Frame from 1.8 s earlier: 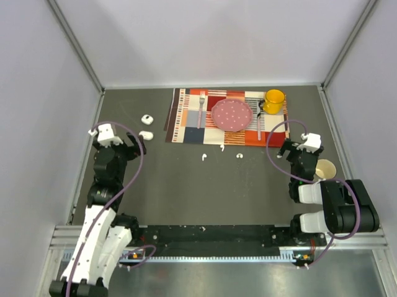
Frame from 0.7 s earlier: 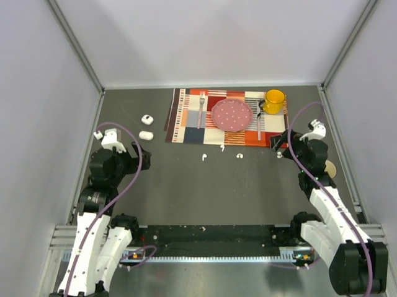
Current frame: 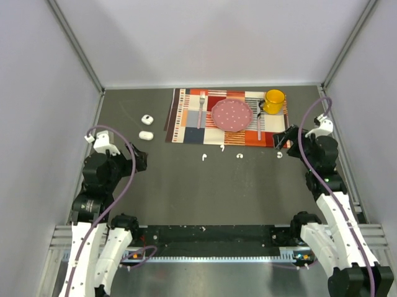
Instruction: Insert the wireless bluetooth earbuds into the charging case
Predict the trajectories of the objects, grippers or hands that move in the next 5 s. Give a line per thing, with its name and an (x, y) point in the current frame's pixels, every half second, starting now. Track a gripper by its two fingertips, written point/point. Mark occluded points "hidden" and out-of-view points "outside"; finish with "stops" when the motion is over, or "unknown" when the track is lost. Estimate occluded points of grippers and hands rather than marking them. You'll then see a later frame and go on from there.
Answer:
robot's left gripper: (125, 158)/(146, 153) (131, 149)/(151, 142) (134, 132)/(153, 125) (144, 118)/(160, 110) (144, 111)/(160, 104) (144, 108)/(160, 101) (141, 115)/(157, 109) (141, 118)/(156, 112) (140, 121)/(155, 115) (142, 123)/(155, 117) (142, 123)/(152, 119)

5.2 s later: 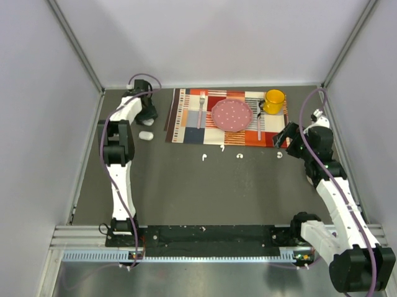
white earbud charging case: (148, 121) (146, 121) hidden hidden hidden hidden hidden hidden hidden (219, 178) (220, 183)
robot's left gripper: (142, 124)/(152, 120) (140, 122)/(151, 118) (190, 148)/(201, 153) (209, 185)/(216, 195) (211, 185)/(217, 196) (205, 182)/(219, 194) (200, 184)/(215, 190) (204, 186)/(214, 191) (205, 189)/(213, 195) (213, 176)/(219, 185) (217, 179)/(221, 190)
robot's right gripper: (274, 138)/(292, 145) (273, 137)/(292, 145) (272, 138)/(291, 145) (268, 154)/(286, 161) (269, 155)/(286, 162) (269, 155)/(285, 162) (268, 155)/(285, 163) (267, 156)/(283, 164) (263, 159)/(278, 167) (252, 169)/(262, 173) (243, 180)/(249, 178)

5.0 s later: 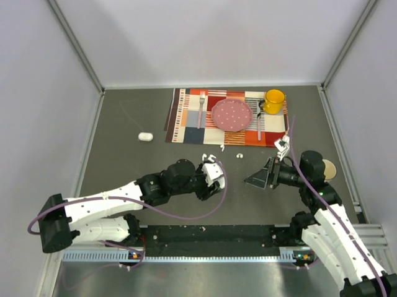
white earbud charging case: (220, 183) (225, 183) (226, 182) (226, 182) (226, 181) (225, 180) (225, 178) (226, 174) stops
robot's left gripper: (216, 179)/(221, 190) (221, 184)/(225, 195) (221, 182)/(225, 193) (220, 181)/(224, 192) (219, 180)/(224, 191) (217, 174)/(228, 196) (195, 163)/(209, 179) (212, 171)/(215, 187) (220, 171)/(219, 184) (226, 175)/(225, 184) (228, 176)/(228, 180)
robot's right gripper: (243, 179)/(249, 178) (230, 185)/(238, 184) (227, 186)/(231, 185) (226, 185)/(226, 185) (225, 184)/(226, 184) (226, 181)/(227, 181) (229, 177)/(230, 177) stops

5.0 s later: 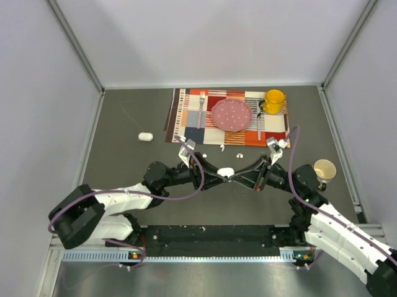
white earbud charging case: (226, 173) (222, 175) (215, 159) (212, 145) (208, 161) (211, 165) (212, 164) (211, 162) stops
robot's left gripper: (228, 175)/(228, 179) (223, 175)/(225, 181) (214, 158)/(217, 164) (214, 141)/(217, 147) (208, 160)/(210, 166) (212, 164)/(213, 169) (213, 162)/(214, 168) (212, 160)/(214, 166) (212, 159)/(214, 165) (210, 158)/(213, 166) (212, 155)/(214, 164)
robot's right gripper: (229, 176)/(230, 175) (228, 174)/(232, 170) (224, 156)/(230, 163) (227, 138)/(234, 152) (233, 149)/(233, 160) (218, 153)/(218, 164) (212, 156)/(211, 165) stops

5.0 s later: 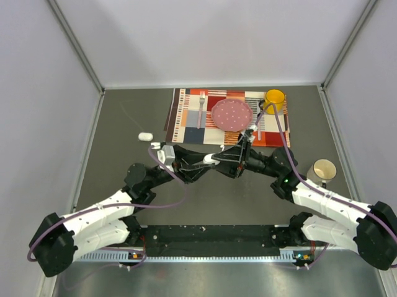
white earbud charging case: (211, 160) (210, 160) (207, 161) (199, 165) (203, 167) (203, 167) (204, 165) (206, 167) (207, 173) (199, 172) (194, 173)
robot's left gripper: (212, 155)/(215, 164) (215, 158)/(216, 164) (210, 159)/(212, 165) (203, 162)/(205, 168) (206, 165)/(208, 170) (207, 165)/(209, 171) (208, 164)/(210, 170) (210, 166)/(211, 172) (211, 174)/(212, 180) (203, 173)/(204, 179) (198, 173)/(200, 180)
robot's right gripper: (212, 157)/(210, 164) (211, 158)/(209, 165) (211, 157)/(213, 164) (215, 163)/(225, 163) (210, 165)/(220, 164) (207, 167)/(217, 166) (208, 168)/(217, 167) (208, 168)/(217, 166) (204, 162)/(212, 161) (211, 155)/(219, 153) (232, 151)/(245, 155)

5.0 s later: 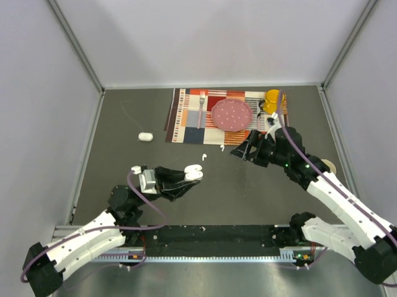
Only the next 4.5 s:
robot's right gripper: (232, 152)/(245, 156) (226, 145)/(238, 147) (220, 148)/(230, 148) (220, 146)/(227, 146) (220, 148)/(226, 148) (213, 150)/(225, 148) (214, 132)/(235, 130) (221, 148)/(232, 148) (219, 146)/(229, 146) (220, 146)/(228, 146)

